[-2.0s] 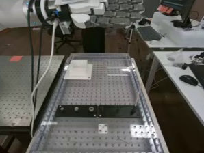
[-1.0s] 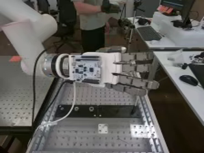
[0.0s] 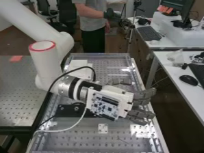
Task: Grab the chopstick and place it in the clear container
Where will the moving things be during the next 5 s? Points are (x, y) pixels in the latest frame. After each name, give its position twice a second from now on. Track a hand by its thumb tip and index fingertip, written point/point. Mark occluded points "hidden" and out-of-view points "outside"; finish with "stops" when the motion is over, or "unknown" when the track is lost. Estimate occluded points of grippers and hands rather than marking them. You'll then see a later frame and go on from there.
light wooden chopstick: (138, 96) (138, 96) (138, 96) (138, 96) (138, 96) (138, 96) (138, 96) (138, 97) (138, 96) (139, 95) (140, 87)
five-fingered robot hand: (134, 83)/(155, 90) (132, 85)/(151, 89) (133, 85)/(149, 87) (135, 85)/(148, 88) (138, 86)/(148, 89) (139, 87)/(147, 89) (138, 88)/(144, 89) (138, 90)/(142, 89) (138, 90)/(142, 89) (139, 89)/(142, 88) (139, 81)/(143, 80)
human hand in black glove on the right: (118, 13)/(121, 16) (118, 14)/(121, 17) (118, 15)/(121, 18) (119, 15)/(121, 18) (119, 16)/(122, 19) (120, 16)/(122, 19) (120, 17)/(122, 19) (120, 17)/(122, 19) (121, 16)/(122, 18) (121, 14)/(123, 16) (122, 8)/(124, 10)

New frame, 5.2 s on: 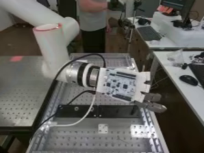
light wooden chopstick: (140, 81) (136, 64) (124, 50) (118, 45) (117, 50) (115, 60) (115, 67) (116, 68) stops
five-fingered robot hand: (139, 76)/(143, 75) (136, 52)/(141, 51) (125, 38)/(131, 39) (119, 35)/(124, 37) (116, 43)/(121, 45) (114, 55)/(119, 57) (113, 63)/(119, 64) (114, 57)/(124, 56) (117, 41)/(133, 40) (120, 25)/(142, 23) (123, 23)/(146, 23)
human hand in black glove on the right: (122, 4)/(124, 6) outside (113, 1)/(116, 2) (113, 2)/(116, 4) (113, 5)/(116, 7) (113, 8)/(115, 10) (113, 10)/(115, 13) (113, 10)/(116, 13) outside outside outside

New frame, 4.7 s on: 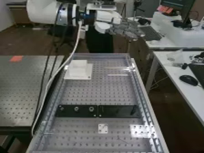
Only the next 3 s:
five-fingered robot hand: (118, 23)/(139, 24) (126, 22)/(150, 22) (132, 21)/(158, 21) (135, 20)/(160, 19) (138, 18)/(163, 17) (139, 18)/(165, 17) (140, 18)/(166, 16)

